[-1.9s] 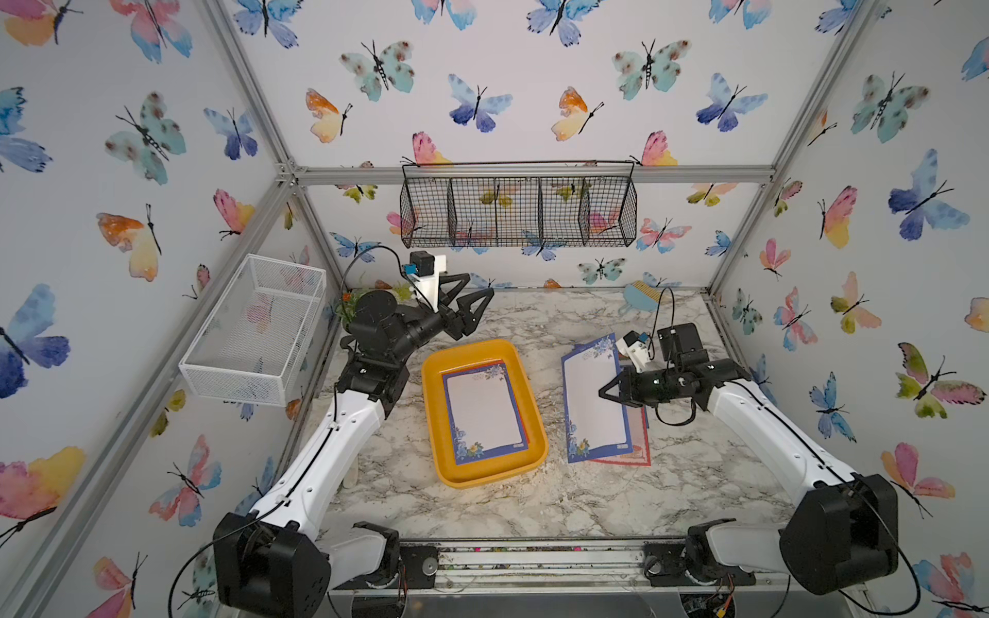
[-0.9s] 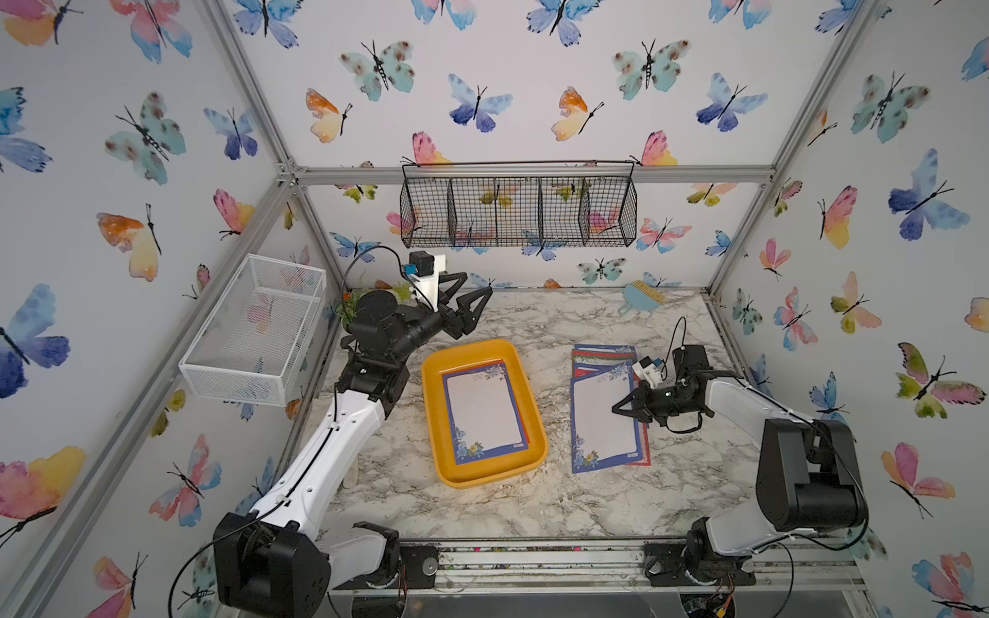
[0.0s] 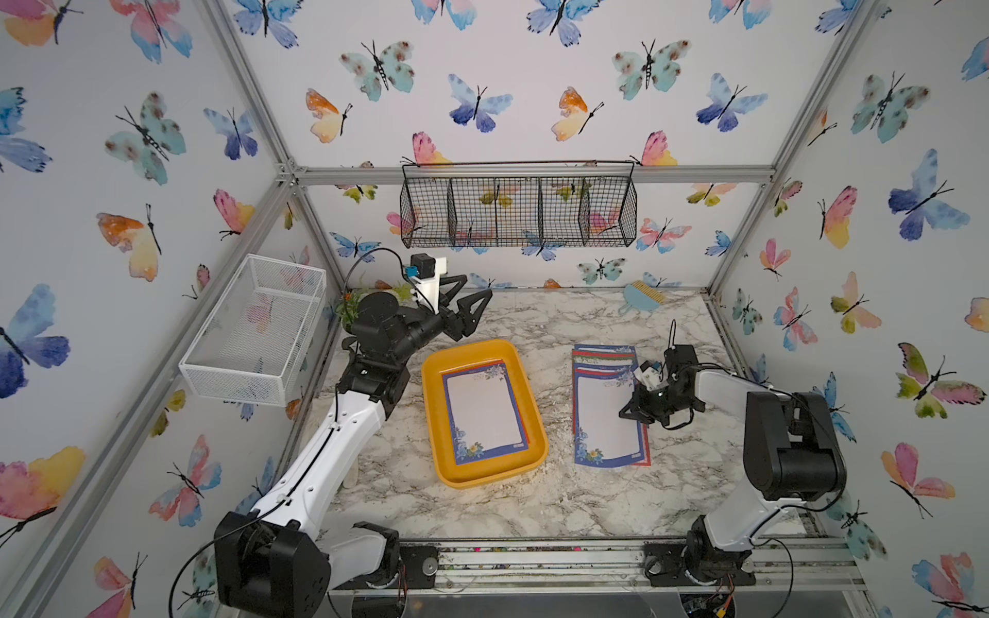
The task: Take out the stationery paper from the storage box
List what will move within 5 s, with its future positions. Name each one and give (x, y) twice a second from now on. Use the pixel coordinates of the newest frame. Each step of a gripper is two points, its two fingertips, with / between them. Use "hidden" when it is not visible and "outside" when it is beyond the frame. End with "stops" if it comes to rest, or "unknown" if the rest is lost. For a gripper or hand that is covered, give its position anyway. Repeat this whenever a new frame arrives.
robot's left gripper: (466, 278)/(490, 291) (462, 279)/(487, 291) (454, 312)/(477, 314) (448, 385)/(468, 384) (445, 406)/(467, 404) (447, 414)/(470, 412) (444, 411)/(470, 409) (443, 410)/(470, 406) (443, 407)/(472, 402) (442, 405)/(465, 396) (439, 416)/(461, 406)
robot's right gripper: (621, 415)/(622, 416) (623, 411)/(637, 418) (637, 375)/(655, 380) (546, 384)/(560, 384) (516, 401)/(530, 400) (512, 395)/(526, 394) (510, 392)/(524, 391) (510, 394)/(523, 392) (510, 394)/(523, 393) (511, 398)/(525, 396) (513, 402)/(526, 399)

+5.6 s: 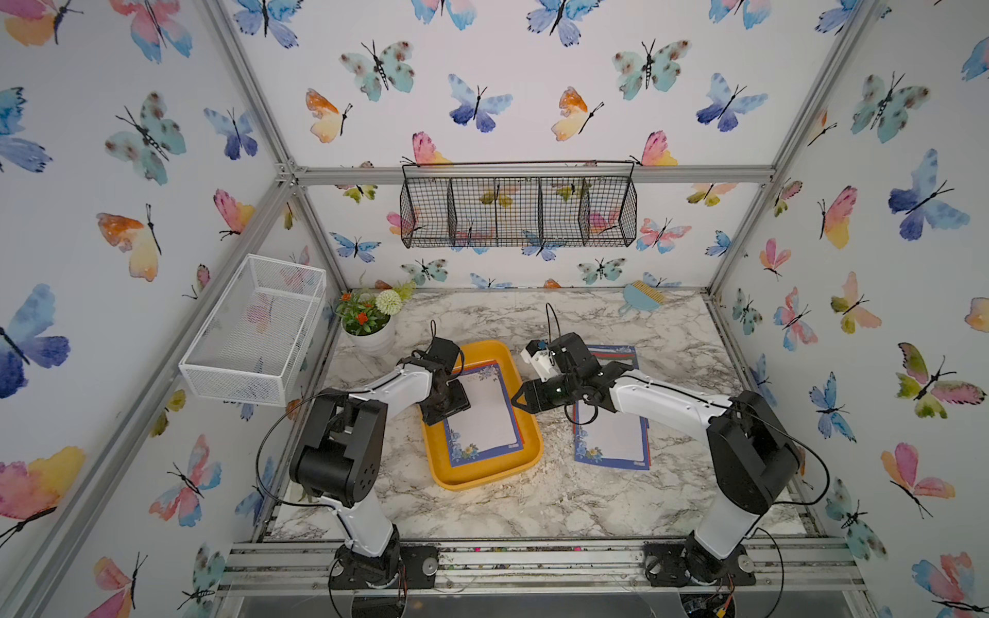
blue-bordered stationery sheet: (481, 414) (486, 411) (494, 407) (498, 404) (494, 407) (484, 415) stops
robot's left gripper: (443, 418)/(465, 408) (448, 415)/(461, 409) (461, 406)/(466, 405) (468, 399)/(482, 394) (469, 401)/(487, 394) (455, 408)/(477, 401) (443, 421)/(466, 411) (450, 427)/(471, 415) (450, 419)/(471, 408) stops

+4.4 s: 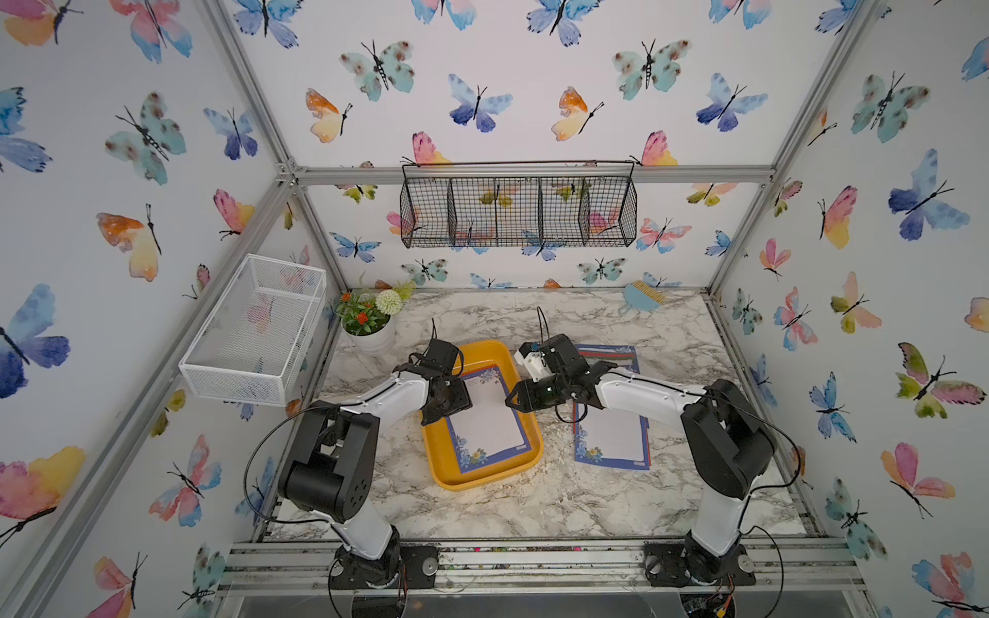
blue-bordered stationery sheet: (485, 419) (488, 418) (491, 417) (504, 411) (508, 415) (508, 416) (506, 412) (490, 406) (496, 362) (514, 329) (523, 328)
red-bordered stationery sheet: (485, 417) (488, 416) (491, 416) (504, 411) (508, 415) (508, 416) (506, 412) (490, 413) (482, 417) stops
robot's left gripper: (445, 413)/(468, 404) (445, 416)/(468, 407) (455, 412)/(469, 407) (479, 391)/(484, 389) (486, 399)/(500, 393) (490, 405)/(502, 401) (490, 401)/(491, 400) (470, 396)/(471, 396) (480, 354)/(481, 354) (491, 339)/(491, 340) (493, 331)/(493, 332)
robot's right gripper: (506, 403)/(518, 401) (506, 404)/(517, 402) (506, 404)/(517, 402) (506, 403)/(518, 401) (506, 401)/(517, 399) (506, 401)/(518, 399) (507, 401)/(518, 399) (509, 398)/(521, 395) (512, 367)/(529, 354) (537, 359)/(559, 324) (551, 341)/(556, 330)

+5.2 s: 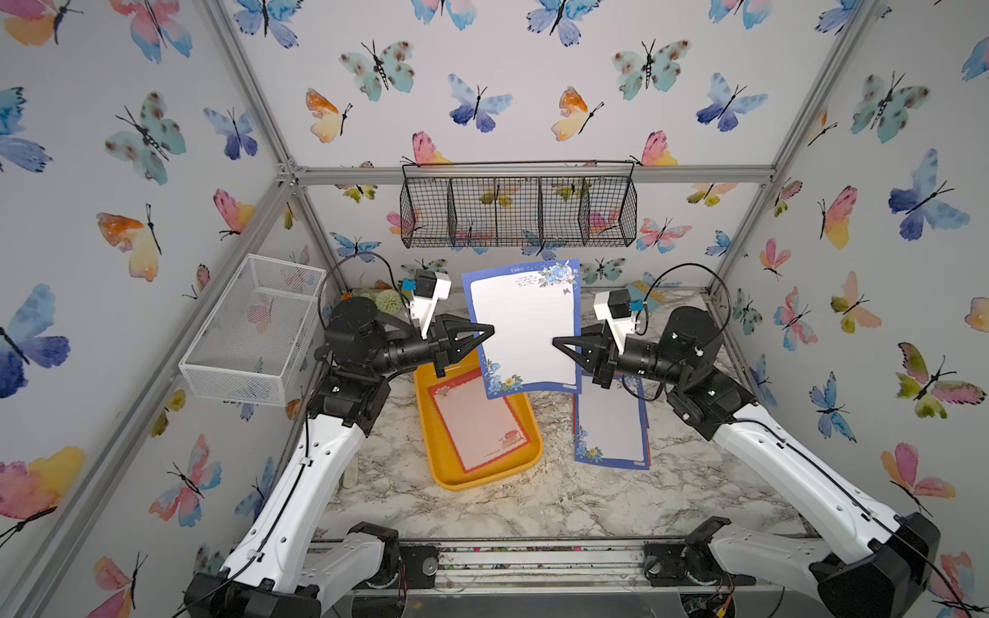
blue-bordered stationery sheet: (525, 328) (555, 356) (596, 397) (606, 409) (608, 415) stops
red-bordered stationery sheet: (479, 419) (479, 419) (479, 419) (479, 419) (479, 419) (479, 419) (483, 416) (489, 412) (494, 408) (483, 376) (494, 338)
robot's left gripper: (492, 327)/(493, 328) (475, 313)/(490, 321) (468, 325)/(484, 329) (461, 336)/(478, 337) (448, 373)/(468, 367) (445, 399)/(468, 389) (442, 420)/(467, 406) (447, 433)/(469, 420) (464, 421)/(470, 418) (464, 400)/(465, 400) (484, 339)/(485, 340)
robot's right gripper: (554, 341)/(555, 337) (576, 332)/(577, 332) (609, 394)/(609, 395) (619, 415)/(620, 416) (625, 418)/(628, 420) (632, 370)/(653, 378) (594, 368)/(613, 372) (560, 381)/(577, 384) (535, 389)/(549, 393) (531, 380)/(544, 383) (549, 338)/(568, 326)

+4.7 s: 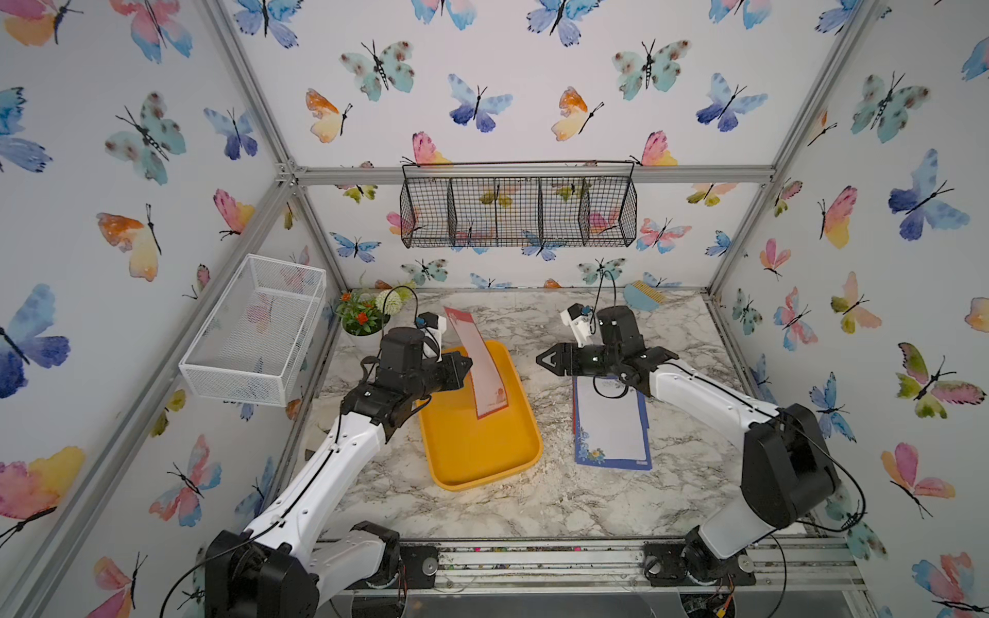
red-bordered stationery sheet: (477, 362) (508, 317) (546, 319) (557, 341) (574, 372) (595, 402) (609, 420) (613, 429) stops
robot's left gripper: (471, 364)/(472, 364) (491, 333)/(492, 334) (502, 333)/(502, 335) (505, 343)/(506, 344) (489, 336)/(502, 348) (469, 331)/(485, 341) (461, 329)/(479, 339) (434, 332)/(462, 337) (350, 384)/(385, 371) (365, 367)/(402, 364) (383, 392)/(421, 390)
robot's right gripper: (536, 361)/(550, 361) (551, 336)/(569, 317) (569, 341)/(568, 324) (575, 342)/(575, 342) (584, 369)/(584, 368) (610, 403)/(610, 403) (622, 420)/(623, 421) (624, 414)/(652, 421) (647, 388)/(687, 390) (629, 379)/(667, 373) (637, 377)/(675, 375)

